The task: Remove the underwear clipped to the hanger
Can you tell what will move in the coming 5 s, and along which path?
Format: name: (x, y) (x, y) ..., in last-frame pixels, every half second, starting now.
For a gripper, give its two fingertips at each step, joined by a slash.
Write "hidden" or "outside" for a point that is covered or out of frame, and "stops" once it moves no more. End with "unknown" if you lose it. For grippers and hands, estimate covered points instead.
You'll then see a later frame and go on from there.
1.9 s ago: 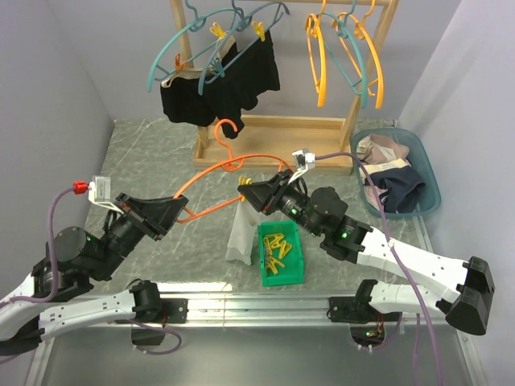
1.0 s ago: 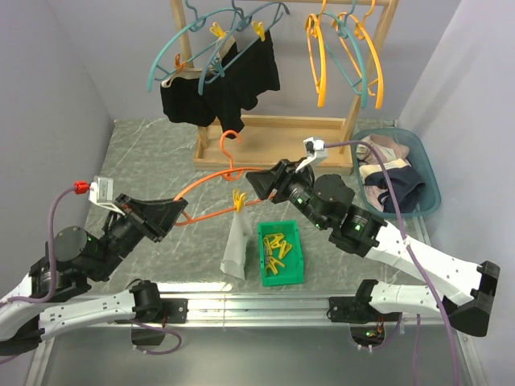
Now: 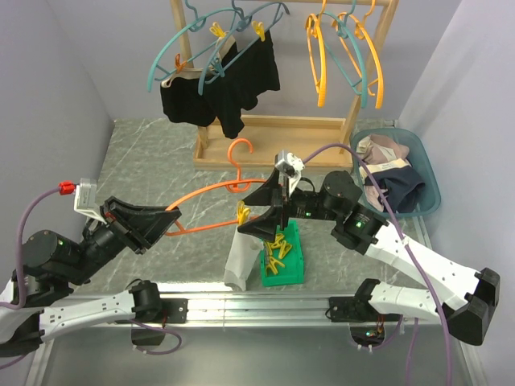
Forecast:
orange plastic hanger: (230, 191) (230, 192) (229, 193) (229, 192) (231, 191) (237, 191) (241, 195) (241, 199) (241, 200) (241, 202) (245, 191)
yellow clothespin: (243, 213) (243, 217) (242, 222) (242, 221) (244, 219) (247, 219) (246, 224) (245, 228) (245, 232) (241, 232) (253, 218)
robot's left gripper: (179, 208)/(180, 210) (179, 209)/(180, 210) (175, 209)/(177, 210) (175, 208)/(176, 210) (179, 207)/(180, 209) (188, 208)/(189, 209) (191, 209)/(193, 210) (192, 211)/(193, 213) (192, 212)/(194, 214) (193, 213)/(195, 215) (199, 208)/(201, 210)
robot's right gripper: (238, 227)/(242, 202) (240, 229)/(239, 211) (243, 239)/(241, 218) (246, 237)/(245, 211) (247, 234)/(250, 205) (252, 236)/(256, 205) (249, 239)/(255, 207) (247, 247)/(251, 213) (245, 244)/(246, 226) (246, 232)/(246, 232) (259, 218)/(259, 218)

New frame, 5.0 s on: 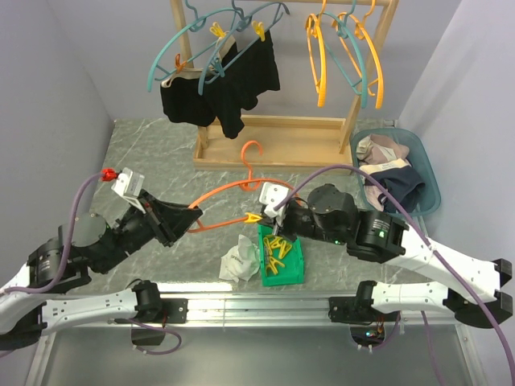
orange plastic hanger: (245, 191) (245, 189) (247, 198) (218, 184) (196, 183) (195, 184) (192, 183) (190, 185) (198, 185) (238, 174) (256, 150)
white underwear: (240, 259) (240, 259) (240, 259) (240, 259) (240, 259) (240, 259) (240, 259) (240, 261) (251, 212) (392, 167) (389, 171)
yellow clothespin: (253, 218) (257, 217) (242, 226) (276, 225) (283, 243) (287, 250) hidden hidden (287, 253) stops
green plastic bin: (281, 253) (281, 253) (282, 249) (281, 243) stops
robot's left gripper: (199, 208)/(201, 210) (200, 204)/(203, 205) (211, 211)/(214, 212) (163, 200)/(165, 201) (149, 198)/(152, 198) (152, 200)/(155, 200) (150, 200)/(153, 199) (147, 201)/(150, 201) (155, 202)/(158, 202) (205, 186)/(209, 188) (228, 162)/(232, 164)
robot's right gripper: (259, 218)/(259, 218) (262, 218)/(262, 218) (245, 227)/(245, 227) (281, 222)/(281, 222) (284, 244)/(286, 242) (271, 227)/(291, 217) (233, 270)/(251, 256) (237, 271)/(238, 270) (264, 200)/(264, 200) (363, 160)/(363, 160) (410, 142)/(410, 142)

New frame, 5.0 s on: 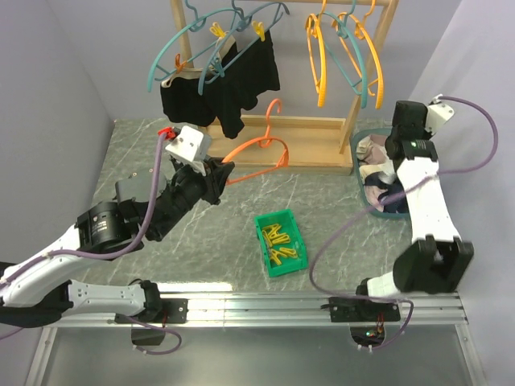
orange plastic hanger: (257, 148) (260, 116) (263, 84) (266, 52) (271, 36) (275, 35) (278, 42) (280, 48) stops
robot's left gripper: (228, 160)/(232, 162) (218, 131)/(222, 132) (228, 93)/(232, 94) (244, 75)/(248, 76) (253, 50)/(257, 52) (262, 56)/(265, 58) (248, 62)/(275, 69) (169, 62)/(209, 68) (189, 77)/(214, 87) (201, 72)/(220, 83) (206, 79)/(220, 86)
robot's right gripper: (409, 143)/(409, 143) (381, 163)/(397, 177) (375, 157)/(396, 177) (350, 177)/(373, 192) (347, 178)/(371, 192) (346, 178)/(370, 192) (345, 178)/(369, 192) (343, 179)/(367, 192) (338, 184)/(361, 196) stops

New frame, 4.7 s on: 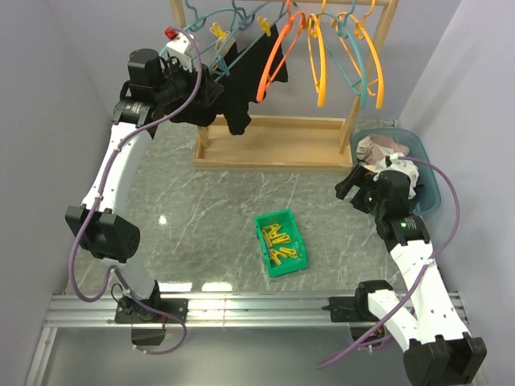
blue-gray plastic hanger: (245, 39) (241, 41) (244, 42) (245, 39) (233, 31) (220, 65) (207, 112) (198, 156) (196, 171) (192, 168) (191, 166)
black underwear: (248, 80) (242, 85) (243, 85) (243, 82) (234, 79) (220, 112) (206, 155) (202, 203) (197, 218) (192, 214) (192, 214)
yellow clothespin: (265, 26) (258, 32) (262, 33) (261, 31) (248, 22) (237, 55) (226, 99) (218, 147) (215, 169) (209, 162) (208, 159)
teal clothespin: (222, 66) (219, 68) (221, 70) (224, 67) (214, 60) (199, 95) (183, 142) (172, 188) (171, 207) (168, 204) (167, 202)
robot's left gripper: (204, 78)/(222, 88) (206, 76)/(218, 82) (213, 79)/(214, 79) (215, 76)/(218, 77) (201, 62)/(204, 63) (191, 88)/(195, 89) (169, 143)/(172, 143) (161, 198)/(163, 199) (159, 217)/(162, 218) (157, 213)/(159, 213) (156, 212)/(158, 212)
robot's right gripper: (337, 186)/(361, 198) (337, 187)/(361, 198) (337, 187)/(360, 198) (336, 187)/(360, 198) (336, 187)/(360, 198) (336, 187)/(359, 198) (326, 190)/(349, 199) (270, 229)/(289, 219) (220, 204)/(248, 194) (200, 186)/(232, 185) (200, 182)/(231, 181)

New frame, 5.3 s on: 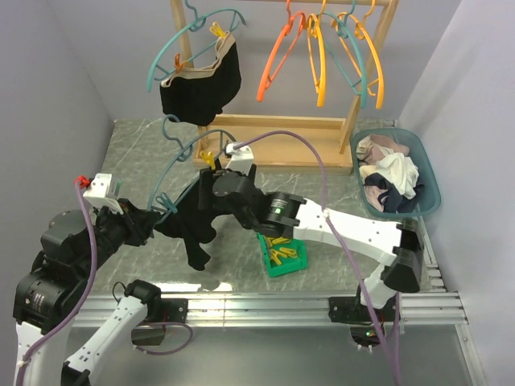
blue-gray plastic hanger: (192, 166) (198, 168) (194, 163) (196, 162) (201, 166) (203, 164) (204, 163) (203, 164) stops
yellow clothespin: (208, 159) (216, 162) hidden hidden hidden hidden hidden hidden hidden (229, 161) (226, 164)
teal clothespin: (167, 203) (173, 202) stops
robot's left gripper: (155, 212)/(158, 213) (162, 211)/(164, 211) (160, 207)/(162, 207) stops
robot's right gripper: (200, 189)/(230, 185) (206, 177)/(236, 171) (196, 168)/(229, 164) (210, 156)/(238, 156) (222, 158)/(235, 158) (226, 155)/(244, 156) (232, 152)/(253, 157) (234, 150)/(256, 159) (235, 146)/(254, 157) (237, 154)/(252, 164) (233, 157)/(246, 168)

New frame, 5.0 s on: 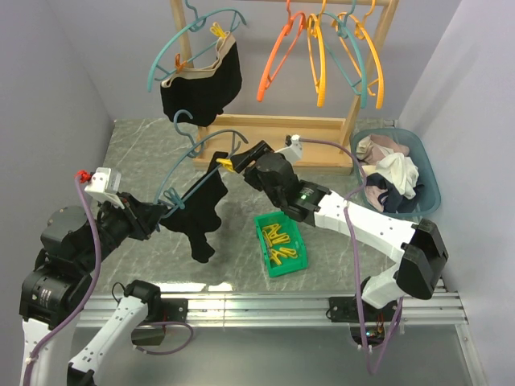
blue-gray plastic hanger: (200, 164) (200, 164) (199, 163) (199, 162) (199, 162) (201, 161) (203, 164) (203, 165) (202, 163) (202, 160) (212, 169)
black underwear: (198, 207) (196, 207) (196, 207) (196, 206) (196, 206) (201, 203) (202, 208) (192, 229) (192, 232) (195, 228) (204, 233)
yellow clothespin: (226, 164) (227, 165) (225, 164) (227, 163) (228, 162) (231, 160) (235, 165) (236, 167) (255, 198) (279, 238) (278, 243)
teal clothespin: (174, 199) (174, 199) (173, 199) (173, 198) (173, 198) (175, 198) (175, 199) (175, 199) (176, 196) (178, 193) (187, 198)
robot's right gripper: (233, 157)/(246, 168) (232, 158)/(238, 170) (223, 159)/(225, 170) (227, 159)/(227, 166) (229, 161)/(229, 166) (231, 159)/(231, 164) (236, 166)/(236, 170) (238, 166)/(238, 171) (261, 190)/(264, 191) (283, 234)/(290, 234) (257, 233)/(274, 226)

